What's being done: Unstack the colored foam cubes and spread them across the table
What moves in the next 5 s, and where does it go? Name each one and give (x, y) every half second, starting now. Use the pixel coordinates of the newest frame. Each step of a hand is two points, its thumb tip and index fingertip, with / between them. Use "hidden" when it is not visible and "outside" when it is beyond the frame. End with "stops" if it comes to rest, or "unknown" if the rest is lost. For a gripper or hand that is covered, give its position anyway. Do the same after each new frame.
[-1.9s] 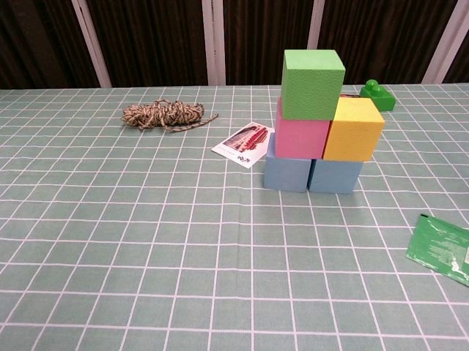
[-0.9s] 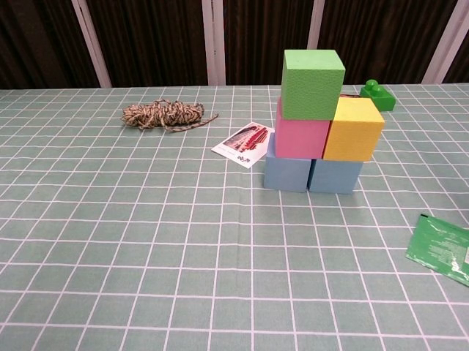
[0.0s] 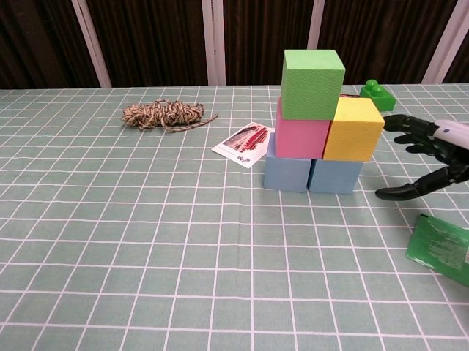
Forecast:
green foam cube: (311, 83) (307, 81) (307, 83) (303, 83) (296, 82) stops
pink foam cube: (302, 127) (298, 125) (297, 127) (293, 126) (288, 125) stops
yellow foam cube: (352, 129) (349, 124) (349, 125) (346, 126) (361, 112) (421, 95) (425, 110) (397, 166) (417, 191) (421, 193) (421, 193)
blue foam cube: (334, 164) (332, 161) (332, 161) (329, 162) (347, 149) (423, 124) (462, 115) (453, 118) (451, 127) (443, 143) (440, 148)
five-fingered robot hand: (377, 194)/(377, 121) (349, 195)/(355, 131) (340, 182)/(350, 126) (325, 176)/(340, 133) (342, 163)/(356, 120) (418, 141)/(427, 92) (458, 137)/(451, 68) (456, 140)/(452, 68) (449, 142)/(463, 89) (454, 148)/(468, 98) (445, 134)/(464, 80)

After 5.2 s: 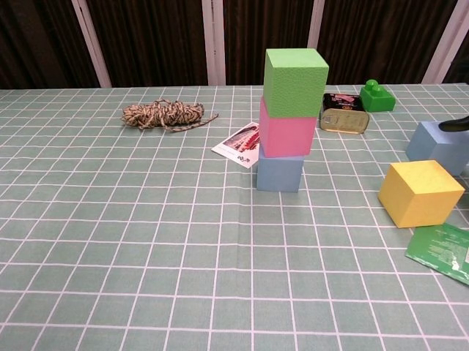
green foam cube: (295, 82) (295, 82) (295, 82) (293, 75) (320, 48) (367, 55) (349, 82) (335, 123) (338, 151) (337, 155) (337, 155)
five-fingered robot hand: (440, 127)/(462, 69) (359, 131)/(359, 67) (302, 113)/(315, 54) (290, 92)/(308, 38) (314, 65)/(331, 21) (363, 74)/(379, 24) (348, 100)/(362, 46) (327, 108)/(339, 47) (348, 108)/(352, 42) (341, 116)/(339, 51) (306, 130)/(301, 65)

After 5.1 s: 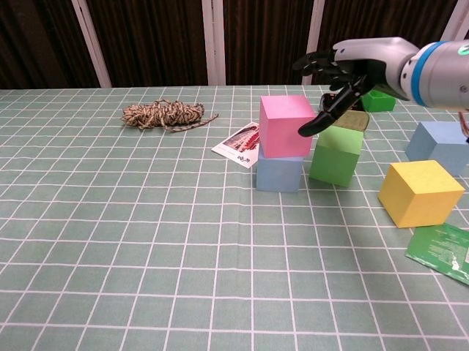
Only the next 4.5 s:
pink foam cube: (287, 126) (287, 126) (287, 126) (280, 119) (339, 113) (356, 183) (332, 223) (300, 251) (289, 257) (289, 257)
five-fingered robot hand: (299, 132)/(293, 67) (260, 143)/(256, 73) (276, 137)/(270, 69) (267, 127)/(265, 75) (330, 118)/(319, 65) (355, 196)/(329, 126) (331, 241)/(304, 161) (298, 272)/(273, 184) (361, 216)/(333, 111) outside

